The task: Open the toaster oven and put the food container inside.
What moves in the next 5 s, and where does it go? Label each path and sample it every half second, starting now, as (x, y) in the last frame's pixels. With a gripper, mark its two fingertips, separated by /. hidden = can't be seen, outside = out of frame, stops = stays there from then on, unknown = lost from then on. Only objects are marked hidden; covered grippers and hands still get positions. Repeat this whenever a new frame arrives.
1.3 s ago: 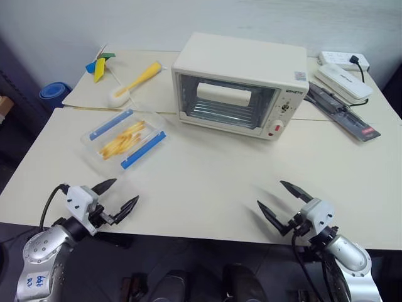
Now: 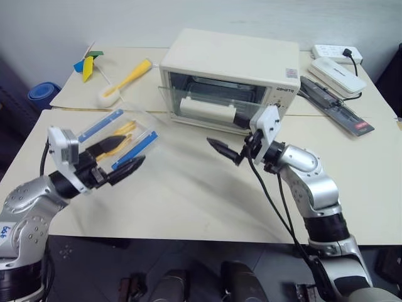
glass toaster oven door with white handle: (212, 108) (205, 131) (206, 148) (206, 148) (210, 147) (210, 148) (207, 148) (207, 148) (208, 148) (204, 147) (204, 148)
clear food container with blue clips and fries: (116, 140) (115, 140) (117, 140) (117, 140) (121, 139) (121, 138) (110, 132) (126, 123) (183, 123) (208, 128) (209, 131)
left gripper: (126, 136)/(146, 156) (161, 95)/(162, 98) (182, 148)/(183, 151) (98, 169)/(118, 173) (46, 166)/(74, 164) (74, 153)/(85, 152) (91, 146)/(92, 149) (105, 136)/(106, 140) (157, 126)/(157, 129) (172, 119)/(176, 126) (169, 126)/(175, 136)
right gripper: (225, 114)/(207, 138) (221, 149)/(206, 175) (264, 181)/(244, 204) (262, 145)/(240, 171) (250, 129)/(231, 162) (244, 132)/(225, 165) (245, 134)/(225, 166) (255, 139)/(233, 167) (270, 145)/(245, 171) (266, 152)/(243, 176) (245, 162)/(235, 176)

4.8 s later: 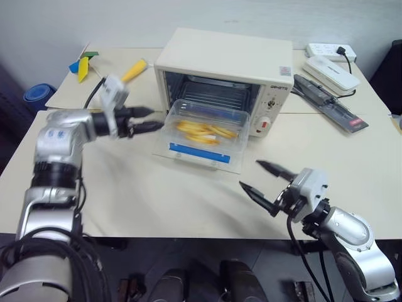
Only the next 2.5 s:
glass toaster oven door with white handle: (200, 148) (209, 148) (207, 147) (203, 146) (199, 144) (199, 131)
clear food container with blue clips and fries: (205, 131) (214, 131) (215, 104) (212, 102) (208, 102) (208, 101)
left gripper: (155, 111)/(165, 125) (190, 150)/(190, 152) (187, 118)/(189, 120) (163, 122)/(167, 135) (132, 132)/(139, 156) (113, 137)/(125, 163)
right gripper: (256, 160)/(239, 182) (228, 164)/(228, 166) (227, 130)/(225, 131) (229, 141)/(227, 143) (232, 159)/(231, 161) (237, 147)/(236, 149)

